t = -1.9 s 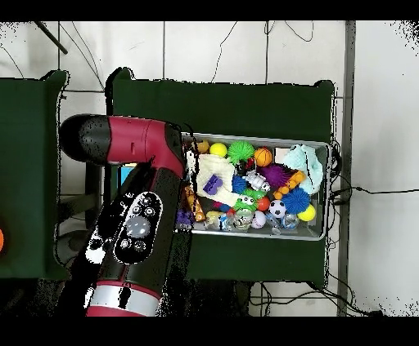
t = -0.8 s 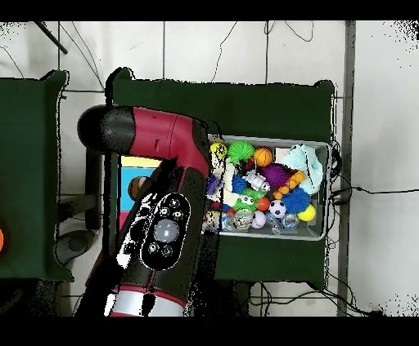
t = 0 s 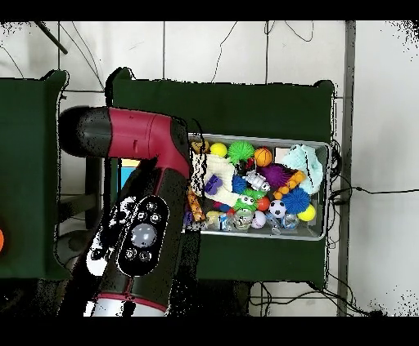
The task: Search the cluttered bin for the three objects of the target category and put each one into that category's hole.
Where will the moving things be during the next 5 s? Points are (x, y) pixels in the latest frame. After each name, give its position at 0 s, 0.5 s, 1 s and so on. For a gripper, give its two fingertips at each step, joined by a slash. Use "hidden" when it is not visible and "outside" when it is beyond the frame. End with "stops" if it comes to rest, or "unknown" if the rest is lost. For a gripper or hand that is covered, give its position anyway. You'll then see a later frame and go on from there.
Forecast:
small pale plush toy: hidden hidden (132, 127) (131, 127) (132, 127) (134, 128) (136, 128) (139, 129) (143, 130) stops
gripper: (146, 123)/(146, 123) (136, 125)/(136, 125) (125, 130)/(125, 130) (127, 131)/(127, 131) (128, 132)/(128, 132) (131, 136)/(131, 136) (133, 138)/(133, 138) (139, 137)/(139, 137) (143, 140)/(143, 140) stops

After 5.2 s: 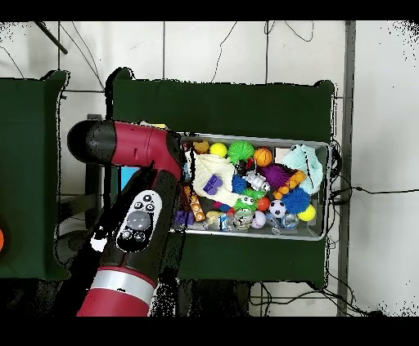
small pale plush toy: (145, 133) (145, 135) (145, 136) (145, 137) hidden hidden hidden hidden (144, 146) stops
gripper: (147, 140)/(147, 140) (147, 140)/(147, 140) (147, 141)/(147, 141) (148, 142)/(148, 142) (152, 145)/(152, 145) (152, 145)/(152, 145) (149, 144)/(149, 144) (146, 138)/(146, 138) (150, 121)/(150, 121) (157, 113)/(157, 113) (156, 116)/(156, 116)

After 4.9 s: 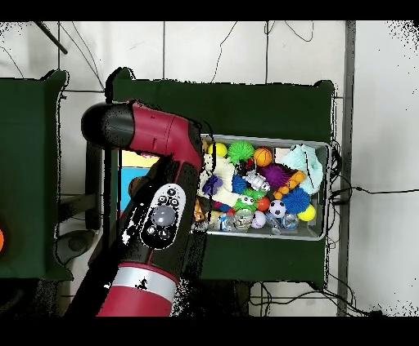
gripper: (156, 115)/(156, 115) (157, 122)/(157, 122) (164, 133)/(164, 133) (162, 139)/(162, 139) (151, 141)/(151, 141) (147, 143)/(147, 143) (149, 147)/(149, 147) (147, 149)/(147, 149) (143, 141)/(143, 141) (145, 132)/(145, 132) (163, 119)/(163, 119)

